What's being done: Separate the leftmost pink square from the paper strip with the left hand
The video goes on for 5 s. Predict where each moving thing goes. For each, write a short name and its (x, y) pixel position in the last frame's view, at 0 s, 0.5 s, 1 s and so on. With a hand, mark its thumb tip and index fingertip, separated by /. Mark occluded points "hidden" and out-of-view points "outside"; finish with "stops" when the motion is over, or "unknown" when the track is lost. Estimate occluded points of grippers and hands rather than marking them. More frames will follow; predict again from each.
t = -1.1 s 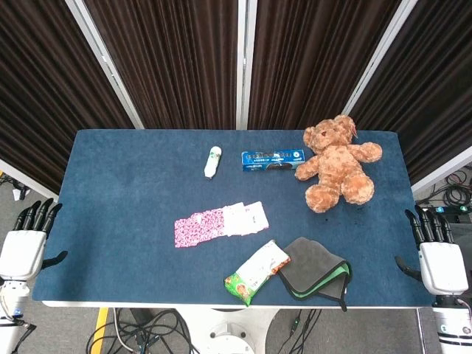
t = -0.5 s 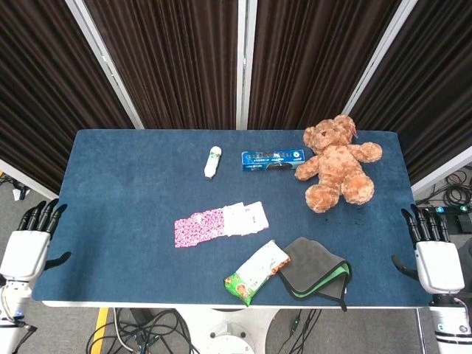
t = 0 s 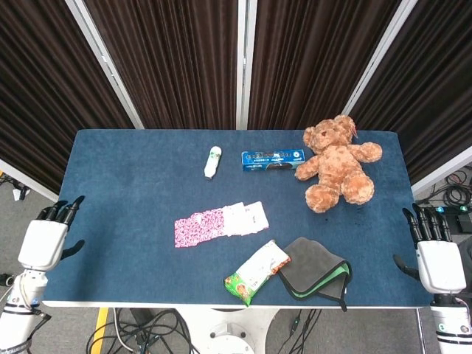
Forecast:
pink patterned card: (184, 234) (184, 234) (184, 234) (184, 234) (184, 234) (169, 224) (156, 215) (151, 212) stops
pink patterned card: (186, 232) (186, 232) (186, 232) (186, 232) (186, 232) (186, 232) (186, 232) (186, 232) (186, 232) (185, 233) (176, 237)
left robot hand: (83, 241)/(83, 196) (125, 233)/(139, 210) (156, 249)/(173, 231) (167, 247)/(182, 229) (168, 249)/(183, 231) (155, 240)/(169, 222) (142, 228)/(155, 209) (150, 234)/(164, 215) (165, 245)/(179, 226) (168, 248)/(182, 229) (158, 252)/(173, 234)
right robot hand: (394, 255)/(403, 209) (393, 253)/(402, 207) (395, 252)/(405, 205) (399, 252)/(410, 205) (401, 251)/(413, 205) (398, 252)/(409, 206) stops

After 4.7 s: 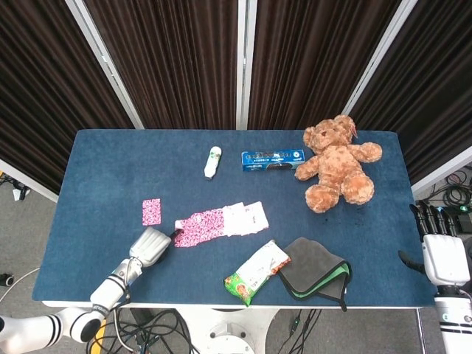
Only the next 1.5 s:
pink patterned card: (184, 234) (172, 240) (167, 242) (167, 242)
left robot hand: (167, 249)/(181, 230) (152, 255)/(168, 236) (145, 252)/(160, 233) (128, 233)/(137, 207)

